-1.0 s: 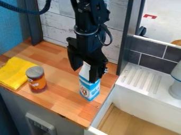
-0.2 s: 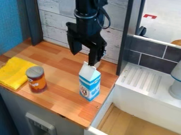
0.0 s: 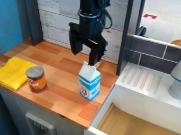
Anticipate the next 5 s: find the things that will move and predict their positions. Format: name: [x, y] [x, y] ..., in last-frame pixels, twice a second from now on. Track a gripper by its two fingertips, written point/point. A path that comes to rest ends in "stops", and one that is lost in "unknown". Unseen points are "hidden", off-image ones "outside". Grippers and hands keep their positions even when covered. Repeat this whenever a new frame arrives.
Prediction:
blue and white milk carton: [90, 83] [90, 83] [91, 84] [90, 82] [83, 67] [68, 48] [58, 44] [55, 51] [56, 52] stops
black robot gripper: [76, 54]/[91, 65] [79, 61]/[95, 71] [79, 69]/[94, 79] [75, 74]/[90, 83] [68, 61]/[83, 69] [54, 43]/[68, 48] [46, 39]/[58, 43] [42, 47]/[55, 50] [43, 48]/[55, 51] [47, 35]/[62, 39] [66, 28]/[81, 34]

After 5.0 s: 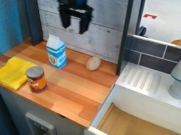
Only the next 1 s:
black robot gripper: [66, 28]/[81, 34] [84, 41]/[99, 47] [88, 43]/[103, 50]

